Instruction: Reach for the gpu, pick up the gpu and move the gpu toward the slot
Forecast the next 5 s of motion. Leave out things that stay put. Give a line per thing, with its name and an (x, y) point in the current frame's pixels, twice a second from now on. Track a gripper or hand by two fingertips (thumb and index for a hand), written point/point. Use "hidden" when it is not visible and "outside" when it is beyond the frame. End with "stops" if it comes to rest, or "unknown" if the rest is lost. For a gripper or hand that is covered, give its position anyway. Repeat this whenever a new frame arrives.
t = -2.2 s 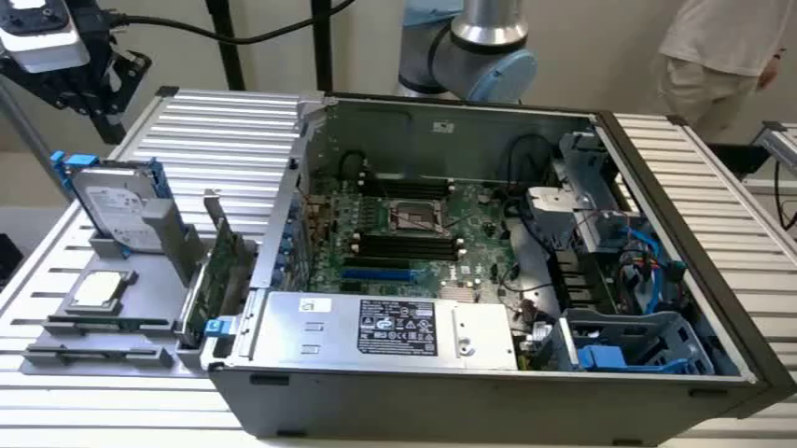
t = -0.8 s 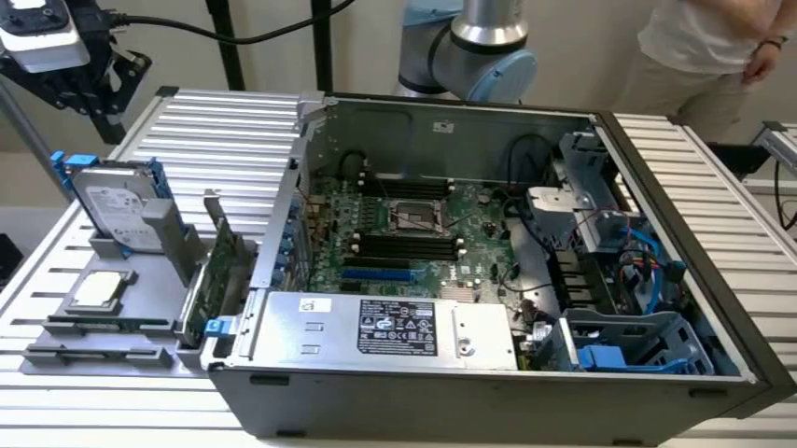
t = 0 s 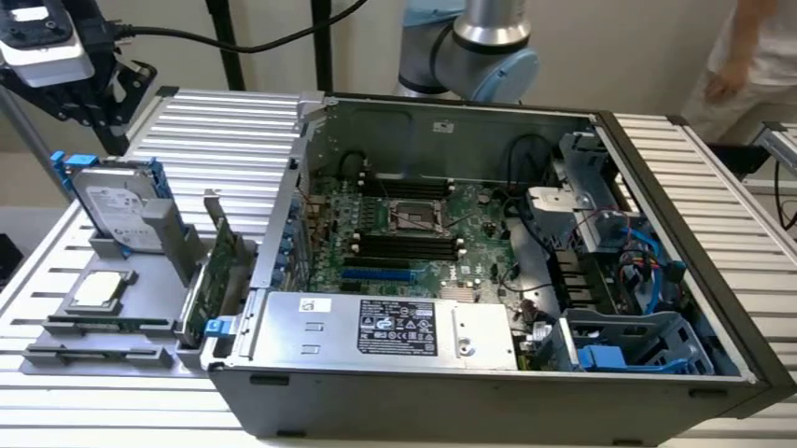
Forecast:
black two-finger gripper: (115, 154)/(124, 152) (123, 165)/(133, 162) (130, 176)/(140, 174) (137, 188)/(147, 185) (147, 200)/(157, 197) (158, 210)/(168, 207) (163, 213)/(173, 210) (164, 214)/(174, 212) (163, 214)/(175, 212) (156, 213)/(181, 212) (149, 214)/(187, 213)
bystander's hand: (707, 90)/(707, 101) (751, 93)/(752, 104) outside outside outside outside outside outside outside outside outside

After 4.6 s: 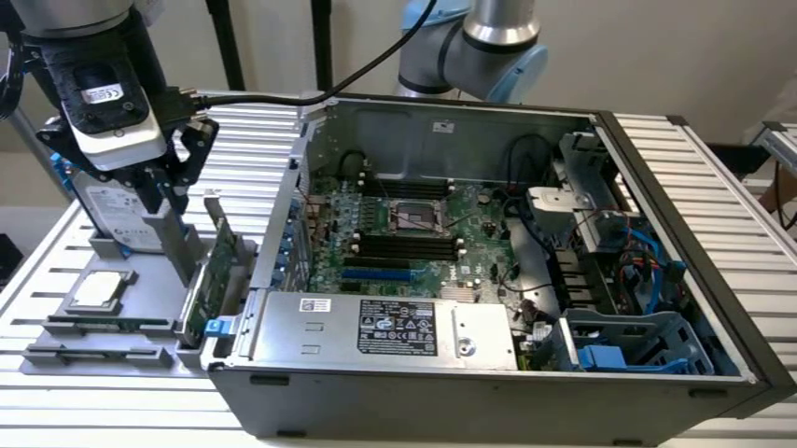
black two-finger gripper: (153, 213)/(183, 212) (149, 214)/(188, 214) (146, 218)/(192, 218) (147, 224)/(193, 224) (149, 230)/(194, 230) (152, 238)/(197, 236) (155, 243)/(199, 242) (158, 249)/(202, 248) (162, 257)/(205, 255) (166, 264)/(208, 263) (169, 269)/(211, 268)

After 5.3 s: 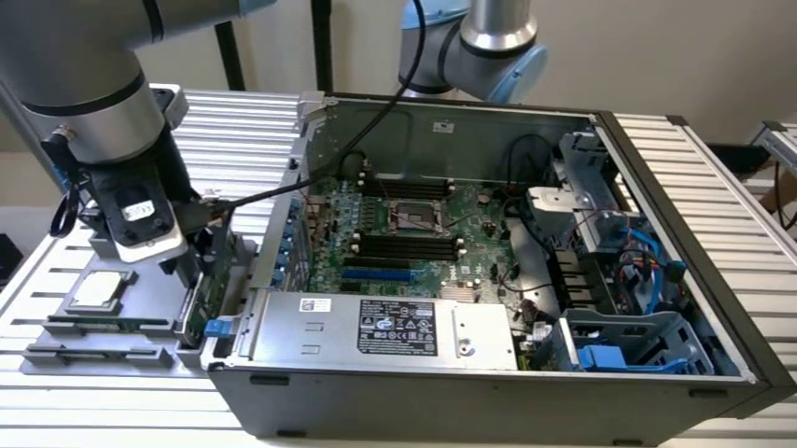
black two-finger gripper: (171, 273)/(213, 271) (173, 275)/(215, 274) (176, 278)/(217, 276) (178, 280)/(220, 279) (180, 281)/(221, 280) (181, 281)/(221, 280) (181, 281)/(221, 280) (183, 281)/(221, 280) (185, 282)/(220, 280) stops

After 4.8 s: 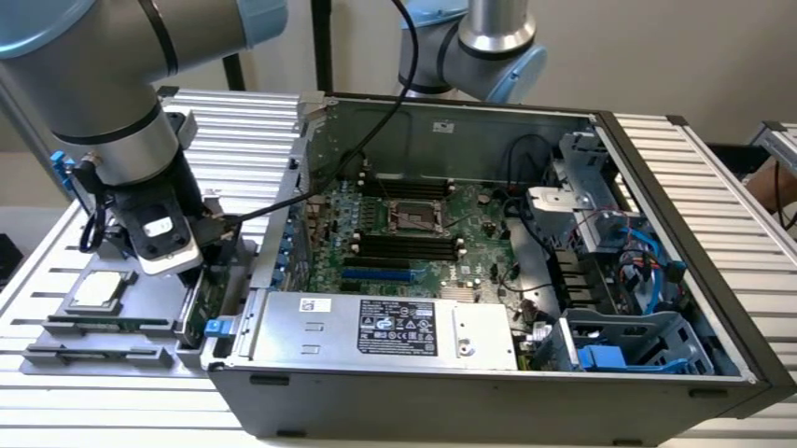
green graphics card: (209, 280) (209, 280) (209, 280) (209, 280) (209, 280) (208, 281) (207, 281) (205, 279) (203, 276) (199, 268) (195, 260)
black two-finger gripper: (189, 283)/(215, 280) (191, 284)/(211, 282) (192, 285)/(209, 283) (192, 285)/(209, 283) (192, 285)/(209, 283) (191, 286)/(208, 283) (190, 286)/(207, 284) (188, 284)/(205, 281) (186, 279)/(204, 277) (183, 270)/(201, 268) (180, 261)/(198, 258)

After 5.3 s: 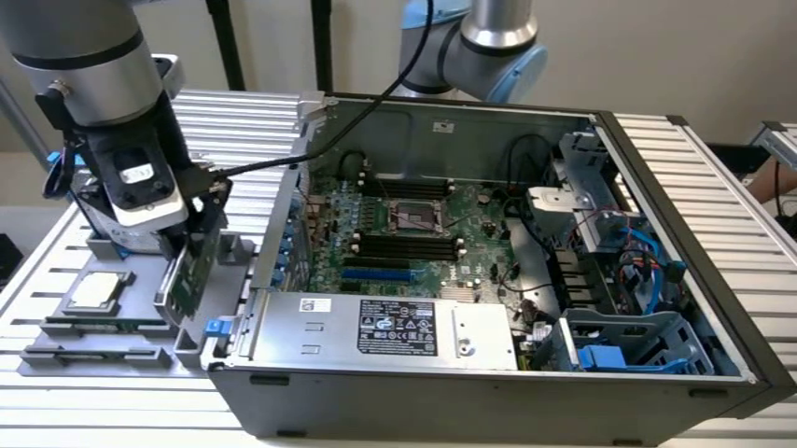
green graphics card: (193, 255) (194, 244) (194, 233) (195, 222) (195, 211) (207, 195) (223, 182) (245, 175) (269, 173) (295, 175) (321, 177)
black two-finger gripper: (178, 255)/(197, 253) (179, 240)/(198, 238) (180, 225)/(200, 223) (181, 211)/(201, 208) (182, 196)/(203, 193) (193, 177)/(215, 175) (209, 158)/(233, 157) (233, 152)/(257, 151) (259, 148)/(282, 149) (286, 149)/(310, 151) (314, 149)/(337, 151)

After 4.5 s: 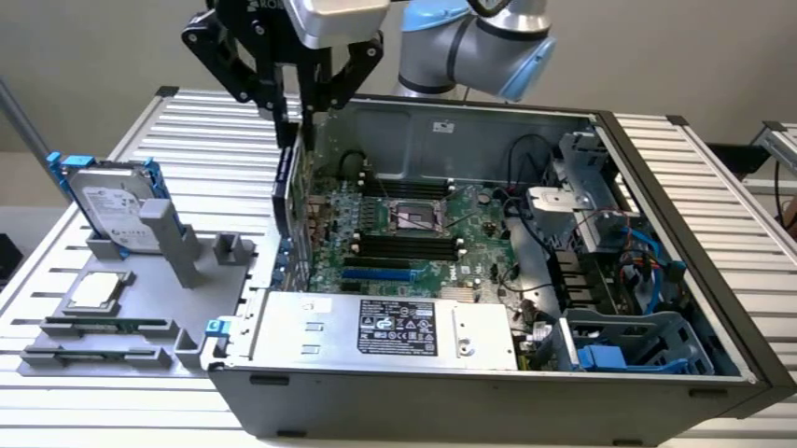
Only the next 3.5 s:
green graphics card: (295, 175) (321, 177) (349, 178) (377, 179) (402, 174) (420, 169) (433, 165) (443, 163)
black two-finger gripper: (286, 149)/(310, 151) (314, 149)/(337, 151) (342, 151)/(364, 152) (370, 153)/(392, 154) (394, 153)/(415, 154) (411, 151)/(433, 152) (424, 149)/(446, 150) (433, 148)/(454, 149)

